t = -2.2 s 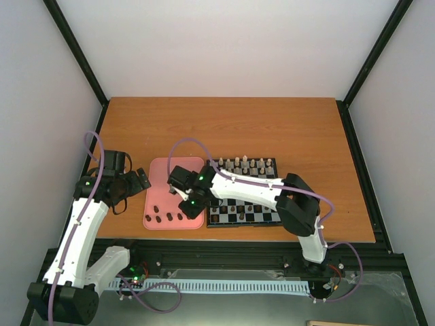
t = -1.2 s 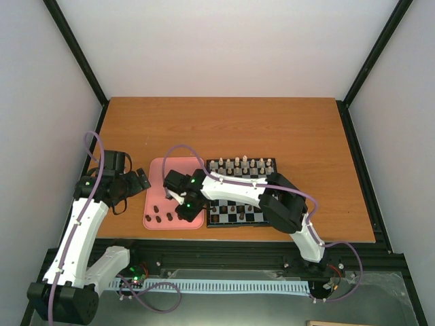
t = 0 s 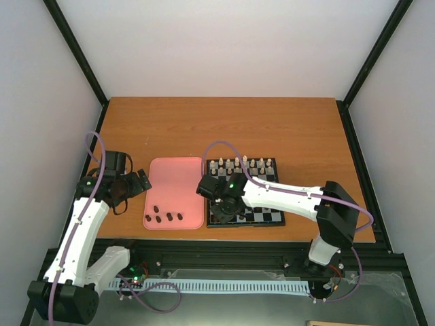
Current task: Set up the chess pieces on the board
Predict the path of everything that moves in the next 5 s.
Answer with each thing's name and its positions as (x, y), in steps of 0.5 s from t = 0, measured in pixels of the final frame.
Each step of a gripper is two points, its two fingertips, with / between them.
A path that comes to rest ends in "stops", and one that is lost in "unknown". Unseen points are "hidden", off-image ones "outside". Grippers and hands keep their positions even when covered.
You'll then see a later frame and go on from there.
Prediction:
robot's right gripper: (226, 212)/(227, 211) (225, 212)/(226, 211) (223, 213)/(224, 212) (224, 215)/(226, 214) (224, 216)/(225, 215) (224, 217)/(225, 216) (223, 218)/(228, 215) (204, 204)/(213, 197) (180, 217)/(188, 209) (175, 220)/(181, 213) (177, 218)/(179, 215)

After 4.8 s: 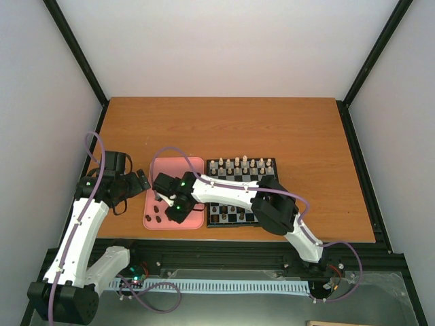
robot's right gripper: (176, 218)/(179, 214) (180, 214)/(182, 212) (196, 199)/(198, 198) (229, 206)/(231, 205) (232, 214)/(234, 213) (229, 215)/(231, 214) (231, 216)/(233, 215) (231, 216)/(233, 215) (229, 213)/(236, 209) (194, 198)/(205, 190) (166, 219)/(175, 207)

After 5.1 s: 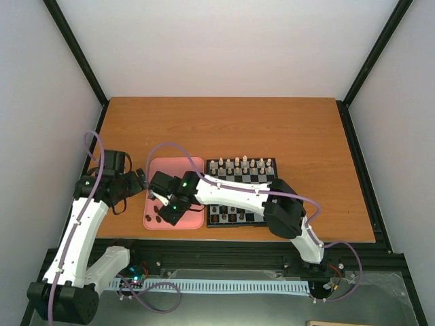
robot's right gripper: (166, 220)/(175, 209) (165, 221)/(170, 212) (166, 217)/(168, 214) (174, 211)/(174, 211) (198, 190)/(198, 190) (250, 195)/(251, 195) (252, 204)/(253, 204) (248, 211)/(249, 211) stops

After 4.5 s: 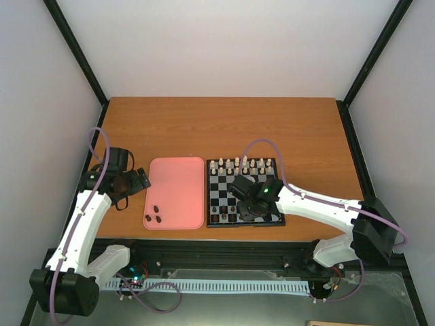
robot's left gripper: (120, 194)/(145, 181) (120, 194)/(145, 181) (120, 195)/(146, 182) (119, 194)/(144, 181) (101, 160)/(129, 145) (73, 155)/(101, 134) (72, 160)/(100, 139) (77, 158)/(104, 136) (80, 158)/(108, 137) (81, 157)/(109, 137) (85, 159)/(113, 140)
robot's right gripper: (250, 210)/(251, 209) (250, 210)/(251, 210) (249, 212)/(256, 210) (226, 190)/(236, 186) (179, 197)/(188, 190) (158, 216)/(165, 208) (157, 222)/(163, 214) (154, 221)/(159, 214) (157, 221)/(161, 216) (160, 217)/(161, 215) (199, 197)/(201, 195)

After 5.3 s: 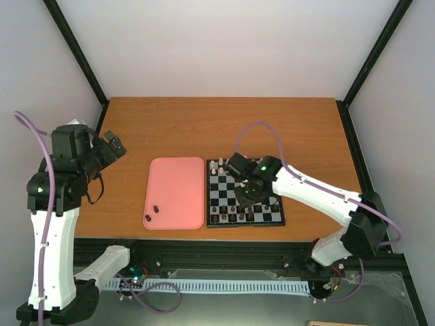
robot's right gripper: (246, 199)/(249, 198) (259, 212)/(262, 211) (258, 215)/(261, 214) (257, 216)/(260, 215) (257, 215)/(260, 214) (257, 215)/(266, 213) (224, 184)/(236, 181) (163, 199)/(172, 192) (151, 209)/(160, 201) (153, 212)/(160, 206) (155, 209)/(157, 208)

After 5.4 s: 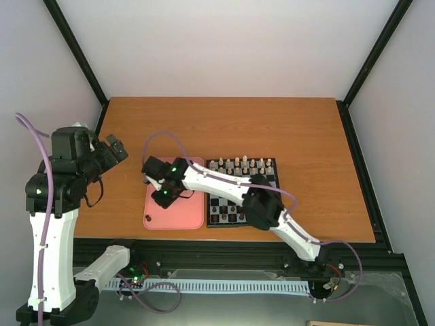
robot's left gripper: (93, 161)/(121, 143) (99, 166)/(126, 149) (103, 165)/(130, 149) (103, 166)/(130, 150) (105, 165)/(131, 149) (105, 165)/(132, 149) (105, 166)/(132, 149) (105, 166)/(131, 150) (103, 163)/(130, 146) stops
robot's right gripper: (163, 203)/(164, 201) (235, 183)/(237, 182) (271, 209)/(274, 209) (267, 213)/(269, 213) (267, 213)/(269, 213) (267, 214)/(269, 214) (266, 212)/(272, 212) (253, 194)/(265, 193) (189, 192)/(201, 185) (146, 215)/(156, 205) (145, 224)/(154, 213)

